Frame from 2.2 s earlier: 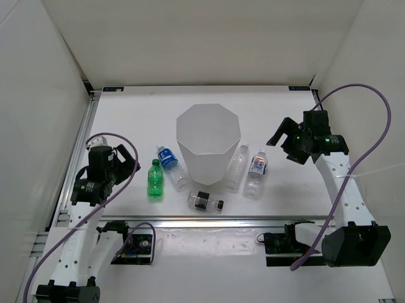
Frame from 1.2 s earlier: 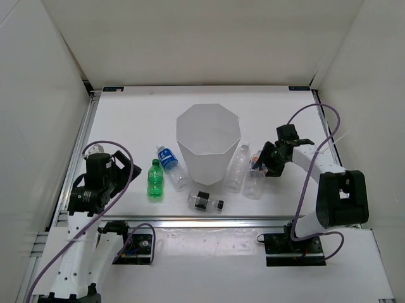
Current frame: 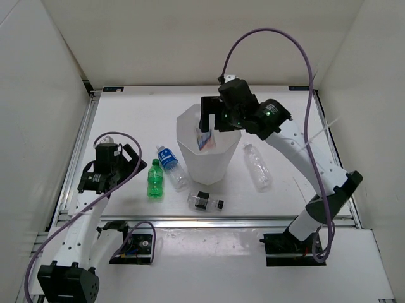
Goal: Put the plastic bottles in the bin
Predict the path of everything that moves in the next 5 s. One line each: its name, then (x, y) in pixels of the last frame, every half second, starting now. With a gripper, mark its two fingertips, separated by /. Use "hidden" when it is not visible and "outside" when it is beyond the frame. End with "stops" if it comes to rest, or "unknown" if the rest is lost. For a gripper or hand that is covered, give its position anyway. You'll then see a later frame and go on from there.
clear bottle with white, blue and orange label: (204, 139) (207, 158) (204, 150) (203, 146) (204, 146) (203, 149) (203, 149) (203, 149) (202, 148) stops
green bottle: (155, 180) (155, 180) (145, 152) (177, 114) (210, 129) (213, 159) stops
clear unlabelled bottle: (257, 166) (256, 167) (253, 168) (255, 167) (255, 167) (254, 167) (259, 144) (249, 119) (212, 121) (211, 162) (211, 162)
robot's left gripper: (128, 177)/(145, 164) (144, 183)/(162, 174) (146, 182)/(158, 175) (151, 87)/(165, 80) (208, 124)/(226, 125) (166, 114)/(190, 110) (128, 163)/(149, 153) (136, 180)/(155, 168) (145, 179)/(163, 167) (148, 170)/(164, 159) (163, 159)/(179, 150)
robot's right gripper: (201, 125)/(225, 123) (248, 98)/(275, 101) (250, 102)/(275, 105) (262, 118)/(284, 127) (261, 142)/(281, 153) (252, 164)/(272, 170) (249, 165)/(260, 168) (249, 102)/(262, 106) (204, 120)/(226, 117) (222, 106)/(245, 105) (228, 111)/(251, 111)

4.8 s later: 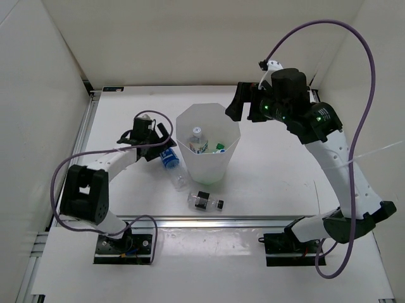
clear bottle with blue label: (173, 167) (175, 167) (149, 134) (174, 101) (208, 121) (211, 137) stops
small bottle with black label and cap: (205, 201) (205, 201) (205, 201) (205, 201) (205, 201) (205, 201) (205, 201) (205, 201) (203, 194) (204, 122) (199, 127)
robot's left gripper: (159, 155)/(175, 145) (168, 161)/(178, 154) (135, 126)/(146, 118) (186, 82)/(200, 80) (197, 95)/(219, 97) (107, 125)/(127, 120) (111, 177)/(130, 165) (112, 189)/(130, 177) (109, 191)/(127, 179) (113, 183)/(130, 170) (117, 169)/(136, 157)
robot's right gripper: (227, 111)/(250, 110) (230, 113)/(253, 112) (233, 111)/(256, 112) (237, 116)/(258, 121) (246, 124)/(268, 128) (243, 178)/(260, 166) (220, 220)/(227, 200) (203, 212)/(211, 193) (201, 205)/(206, 196) (200, 142)/(209, 132) (196, 133)/(213, 121)

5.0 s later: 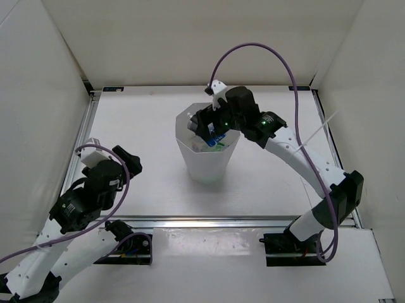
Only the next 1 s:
small bottle with black label and cap: (199, 126) (191, 137) (203, 160)
robot's left gripper: (117, 170)/(137, 157) (110, 170)/(130, 156) (96, 155)/(116, 138)
robot's right gripper: (196, 132)/(213, 120) (215, 109)/(238, 103) (276, 94)/(301, 102)

